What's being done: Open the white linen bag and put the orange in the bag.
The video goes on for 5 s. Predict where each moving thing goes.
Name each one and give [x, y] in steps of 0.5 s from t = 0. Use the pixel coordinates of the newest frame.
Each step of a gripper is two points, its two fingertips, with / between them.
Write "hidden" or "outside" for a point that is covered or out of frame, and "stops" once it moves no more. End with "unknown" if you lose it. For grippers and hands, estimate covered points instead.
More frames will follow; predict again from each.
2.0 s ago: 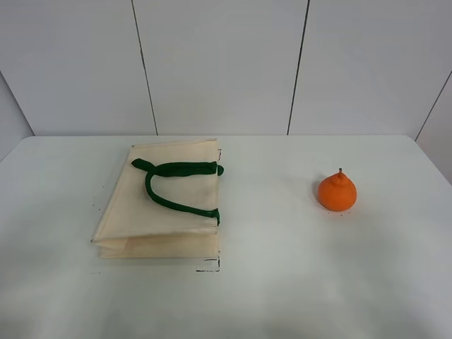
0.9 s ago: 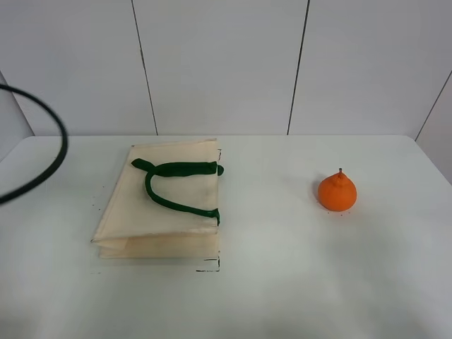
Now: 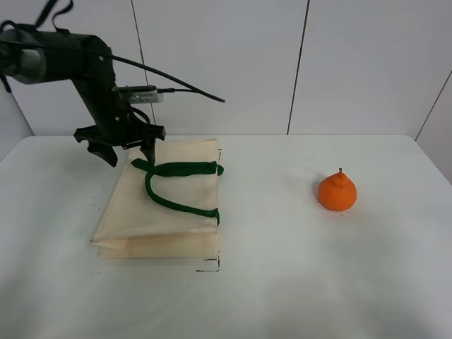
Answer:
white linen bag with green handles: [162, 200] [162, 200] [162, 200] [161, 196] [160, 184] [162, 176] stops
orange: [337, 192] [337, 192] [337, 192] [337, 192] [337, 192] [337, 192] [337, 192] [338, 192] [340, 184] [319, 122] [232, 129]
left gripper: [114, 167]/[153, 165] [136, 189]/[171, 188] [144, 197]/[160, 196] [135, 128]/[145, 129] [124, 66]/[132, 68] [121, 44]/[129, 45] stops
right gripper: outside outside outside outside outside [402, 191]/[433, 196] [328, 169]/[370, 167] [318, 191]/[356, 189] [333, 184]/[341, 178] [311, 122]/[321, 114] [225, 129]/[234, 121]

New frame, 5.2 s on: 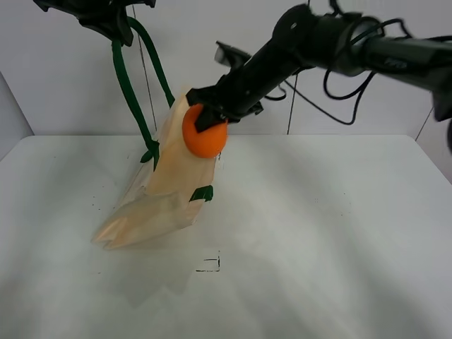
white linen bag with green handles: [162, 176] [163, 176] [166, 178] [167, 180] [167, 180] [167, 180] [167, 180] [168, 181] [169, 182] [172, 198] [173, 200]
orange: [205, 131] [190, 151] [175, 175] [170, 189] [171, 189] [171, 189] [171, 189] [172, 189] [172, 190] hidden hidden
left gripper: [123, 44]/[131, 46] [124, 44]/[132, 46] [125, 45]/[132, 46] [125, 45]/[133, 47] [125, 45]/[133, 47] [125, 45]/[133, 47] [125, 45]/[133, 47] [125, 50]/[133, 52] [126, 54]/[133, 57] [160, 128]/[167, 129] [138, 141]/[169, 144]
right gripper: [198, 131]/[206, 124] [174, 151]/[194, 142] [187, 157]/[220, 147] [249, 145]/[287, 138] [301, 136]/[342, 132] [332, 136]/[375, 134] [398, 202]/[441, 194] outside outside outside outside

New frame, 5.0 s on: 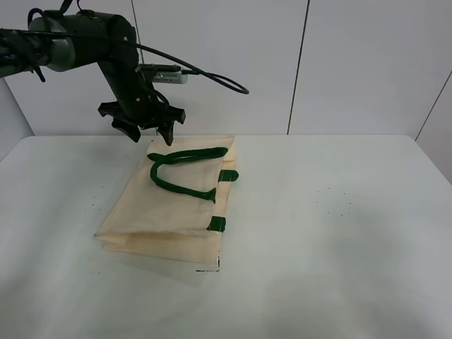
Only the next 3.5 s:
left gripper: [136, 142]/[169, 145] [87, 145]/[122, 146] [38, 163]/[79, 161] [12, 182]/[59, 180] outside outside outside outside

